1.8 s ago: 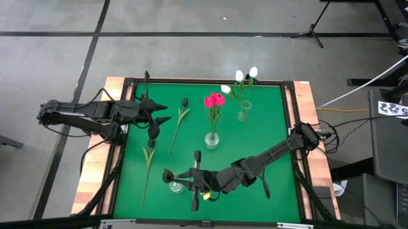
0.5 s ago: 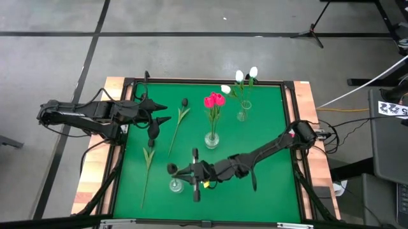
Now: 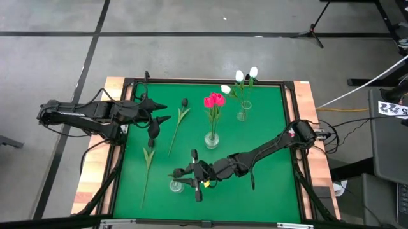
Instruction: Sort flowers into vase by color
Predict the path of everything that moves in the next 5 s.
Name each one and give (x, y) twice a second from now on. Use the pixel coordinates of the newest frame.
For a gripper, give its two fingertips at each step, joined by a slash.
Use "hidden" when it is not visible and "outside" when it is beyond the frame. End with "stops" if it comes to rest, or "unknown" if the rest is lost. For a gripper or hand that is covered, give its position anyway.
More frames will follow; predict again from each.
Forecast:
black tulip: (179, 123) (179, 123) (179, 123) (179, 123) (179, 123) (179, 123) (178, 122) (167, 112) (150, 96) (136, 88) (148, 107)
robot's left gripper: (167, 107)/(170, 116) (167, 107)/(170, 116) (162, 107)/(167, 115) (169, 112)/(176, 117) (176, 114)/(183, 119) (179, 121)/(185, 125) (181, 125)/(181, 126) (178, 114)/(178, 114) (164, 89)/(164, 89) (140, 98)/(140, 98) (155, 120)/(155, 120)
robot's right gripper: (173, 178)/(173, 174) (174, 184)/(173, 176) (178, 188)/(176, 177) (186, 183)/(184, 172) (189, 183)/(187, 172) (189, 183)/(187, 172) (189, 182)/(187, 171) (189, 180)/(187, 169) (194, 171)/(192, 159) (194, 151)/(195, 139) (194, 140)/(197, 127)

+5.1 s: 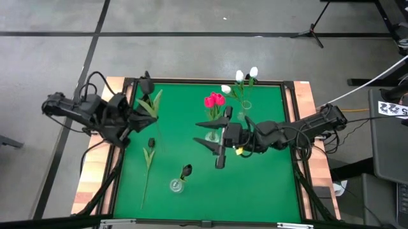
black tulip: (152, 111) (166, 113) (171, 113) (174, 111) (175, 112) (173, 118) (174, 144) (176, 175) (175, 190) (170, 194) (170, 191)
robot's left gripper: (155, 119)/(155, 119) (169, 122)/(168, 122) (172, 120)/(172, 120) (175, 119)/(175, 120) (176, 118)/(176, 118) (177, 117)/(175, 126) (151, 104)/(146, 116) (143, 102)/(139, 113) (143, 101)/(139, 112) (137, 99)/(133, 109) (138, 98)/(135, 109)
robot's right gripper: (194, 139)/(197, 125) (178, 137)/(180, 124) (175, 134)/(178, 120) (173, 130)/(176, 117) (174, 126)/(174, 125) (174, 126)/(174, 126) (180, 133)/(180, 133) (195, 188)/(195, 188) (164, 187)/(164, 187) (169, 191)/(169, 191) (184, 210)/(184, 210)

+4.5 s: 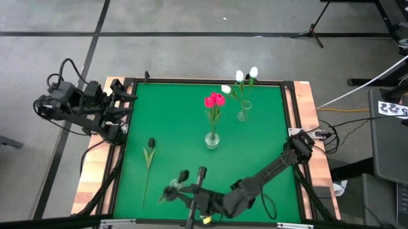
black tulip: (170, 194) (170, 191) (170, 187) (170, 184) (169, 186) (168, 187) (170, 183) (170, 182) (170, 180) (172, 181) (173, 188)
robot's left gripper: (137, 99)/(133, 109) (138, 98)/(135, 109) (138, 98)/(135, 109) (139, 98)/(136, 109) (139, 98)/(136, 109) (139, 97)/(136, 108) (139, 97)/(136, 108) (139, 96)/(136, 107) (139, 95)/(137, 106) (139, 94)/(137, 104) (143, 99)/(141, 109)
robot's right gripper: (169, 191)/(169, 191) (184, 210)/(184, 210) (179, 190)/(179, 190) (169, 184)/(169, 184) (170, 182)/(170, 182) (170, 184)/(170, 184) (169, 182)/(169, 182) (171, 182)/(171, 182) (171, 181)/(171, 181) (172, 182)/(172, 181) (171, 188)/(172, 181)

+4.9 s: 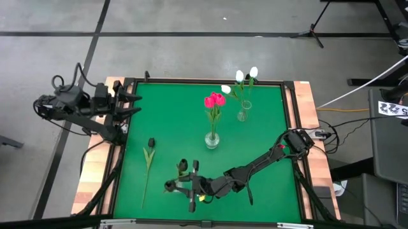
black tulip: (180, 172) (182, 177) (183, 181) (185, 185) (180, 177) (182, 175) stops
black tulip: (173, 186) (176, 193) (179, 199) (182, 205) (176, 191) stops
robot's left gripper: (142, 98)/(141, 108) (145, 100)/(146, 109) (149, 103)/(150, 112) (154, 117)/(158, 125) (151, 120)/(155, 127) (143, 128)/(149, 134) (139, 144)/(146, 150) (145, 159)/(152, 162) (147, 163)/(154, 166) (149, 164)/(153, 166) (151, 166)/(151, 166)
robot's right gripper: (171, 186)/(172, 181) (170, 190)/(171, 181) (172, 197)/(173, 184) (180, 206)/(179, 193) (180, 199)/(179, 187) (195, 200)/(194, 187) (203, 202)/(203, 189) (204, 202)/(205, 188) stops

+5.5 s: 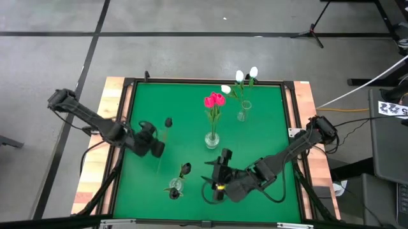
black tulip: (164, 142) (169, 111) (173, 110) (178, 109) (180, 108) (180, 110) (186, 121) (201, 147) (216, 172) (196, 183) (181, 180)
robot's left gripper: (164, 146)/(164, 146) (170, 117)/(170, 117) (171, 110)/(171, 110) (178, 111)/(178, 111) (180, 111)/(180, 111) (181, 113)/(181, 113) (178, 116)/(178, 125) (166, 110)/(165, 120) (163, 112)/(163, 121) stops
robot's right gripper: (203, 177)/(206, 164) (197, 158)/(201, 145) (184, 135)/(187, 123) (182, 129)/(184, 117) (182, 125)/(184, 116) (183, 121)/(183, 121) (182, 116)/(182, 116) (213, 117)/(213, 117) (224, 171)/(224, 171) (196, 193)/(196, 193) (178, 180)/(178, 180)

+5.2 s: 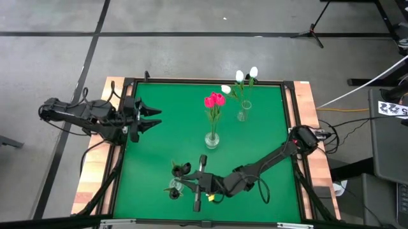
black tulip: (178, 175) (177, 177) (175, 179) (175, 180) (176, 181) (178, 182) stops
robot's left gripper: (161, 112)/(161, 121) (160, 112)/(160, 120) (160, 112)/(160, 120) (160, 112)/(160, 120) (160, 112)/(160, 120) (160, 112)/(160, 120) (160, 112)/(160, 120) (160, 112)/(160, 121) (157, 111)/(156, 120) (151, 109)/(151, 117) (142, 104)/(139, 112)
robot's right gripper: (175, 179)/(175, 179) (173, 182)/(173, 182) (172, 181)/(172, 181) (171, 180)/(171, 180) (172, 181)/(172, 181) (171, 184)/(172, 180) (172, 188)/(172, 180) (174, 191)/(175, 179) (190, 183)/(190, 171) (207, 166)/(207, 154) (238, 134)/(239, 120)

